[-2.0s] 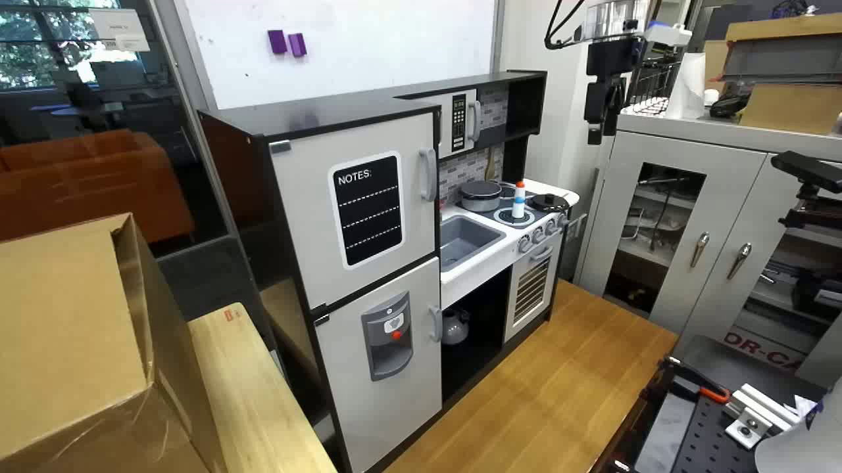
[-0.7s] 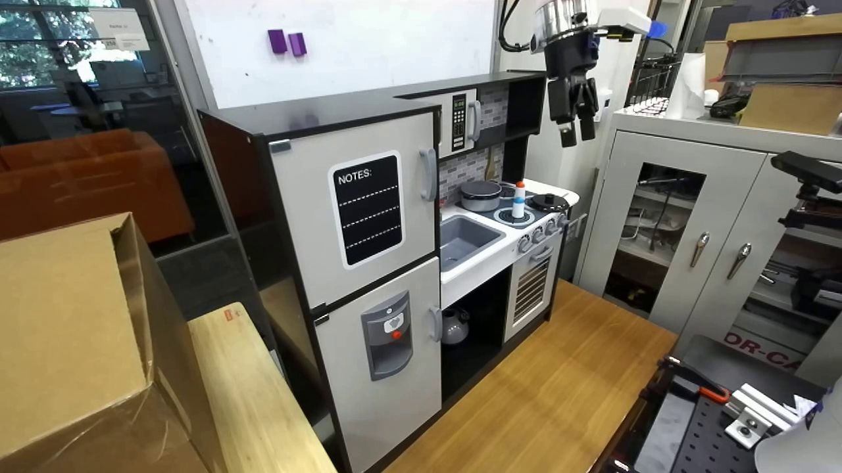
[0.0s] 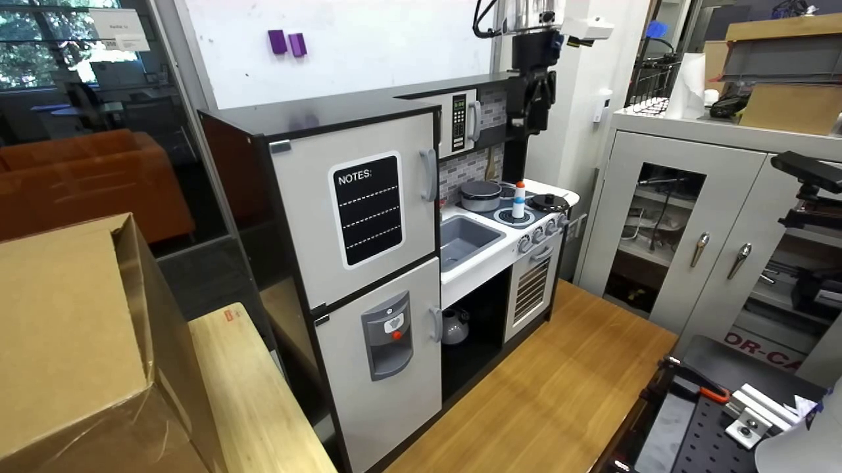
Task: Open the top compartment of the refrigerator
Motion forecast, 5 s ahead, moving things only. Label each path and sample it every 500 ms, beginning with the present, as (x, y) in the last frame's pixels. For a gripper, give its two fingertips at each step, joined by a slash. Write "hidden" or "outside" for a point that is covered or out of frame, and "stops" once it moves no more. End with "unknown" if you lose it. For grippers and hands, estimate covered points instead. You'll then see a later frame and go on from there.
black robot gripper: (516, 138)/(534, 133) (500, 138)/(519, 133) (500, 134)/(520, 129) (526, 125)/(545, 116) (556, 130)/(576, 124) (561, 132)/(580, 126) (555, 125)/(574, 118) (559, 115)/(576, 111) (557, 125)/(573, 121) (553, 125)/(569, 121) (530, 126)/(552, 121)

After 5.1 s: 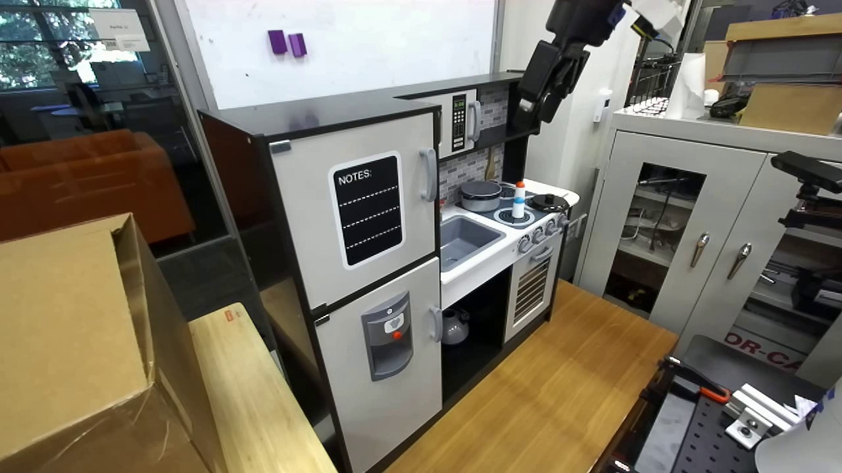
black robot gripper: (521, 126)/(546, 121) (516, 124)/(548, 118) (520, 125)/(551, 120) (522, 126)/(552, 119) (496, 105)/(525, 98) (489, 105)/(519, 98) (483, 116)/(515, 108) (473, 142)/(505, 129) (467, 153)/(499, 140) (453, 163)/(485, 149) (441, 171)/(475, 156)

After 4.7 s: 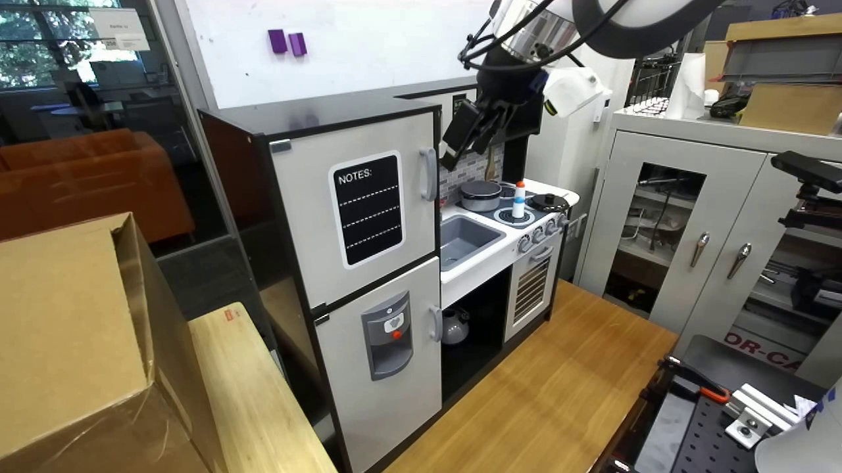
black robot gripper: (446, 167)/(479, 152) (436, 174)/(471, 158) (431, 177)/(466, 159) (427, 181)/(461, 163) (423, 187)/(458, 168) (420, 190)/(456, 172) (418, 190)/(454, 171) (416, 189)/(453, 171) stops

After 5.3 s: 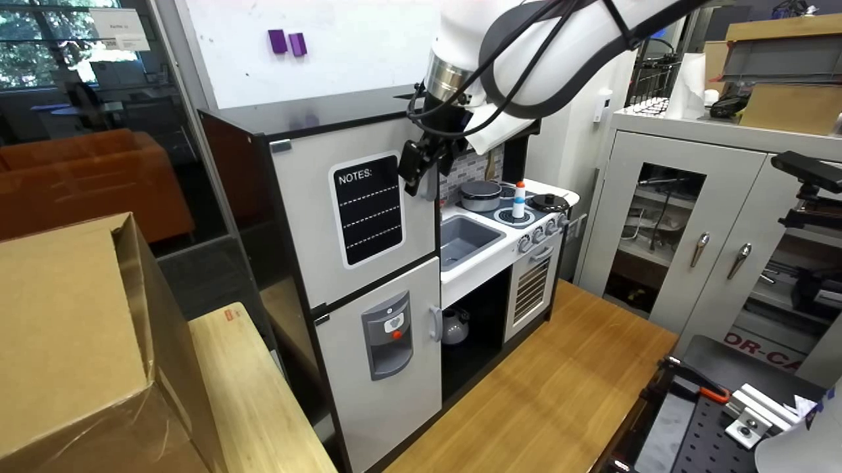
grey fridge door with notes chalkboard: (360, 201) (360, 201) (360, 201) (360, 201) (363, 203) (367, 205) (371, 208) (376, 212) (379, 214) (382, 218) (386, 223)
black robot gripper: (410, 193)/(445, 175) (420, 186)/(430, 180) (422, 184)/(428, 181) (423, 184)/(429, 181) (428, 187)/(434, 184) (435, 191)/(440, 189) (442, 196)/(447, 193) (449, 204)/(454, 201) (453, 209)/(458, 206) (457, 218)/(464, 214) (464, 224)/(477, 215)

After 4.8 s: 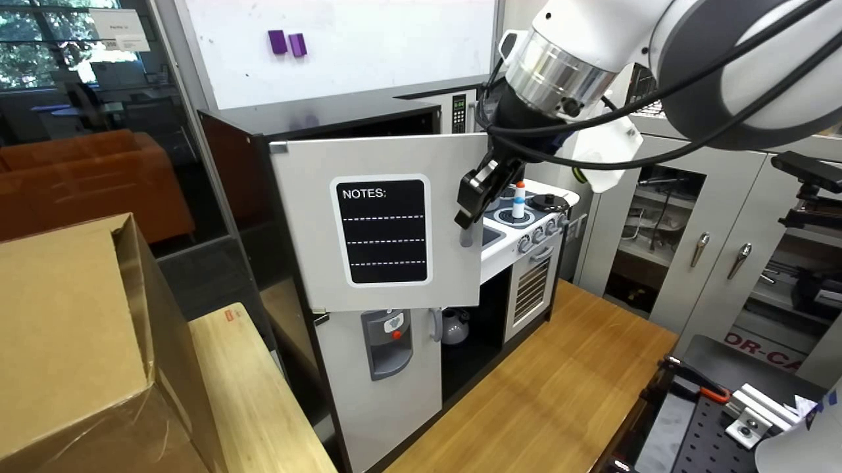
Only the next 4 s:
black robot gripper: (460, 226)/(471, 219) (469, 220)/(486, 208) (463, 168)/(484, 160) (477, 125)/(492, 121) (492, 110)/(503, 109) (492, 111)/(503, 109) (493, 113)/(504, 112) (537, 141)/(548, 133) (575, 166)/(585, 152)

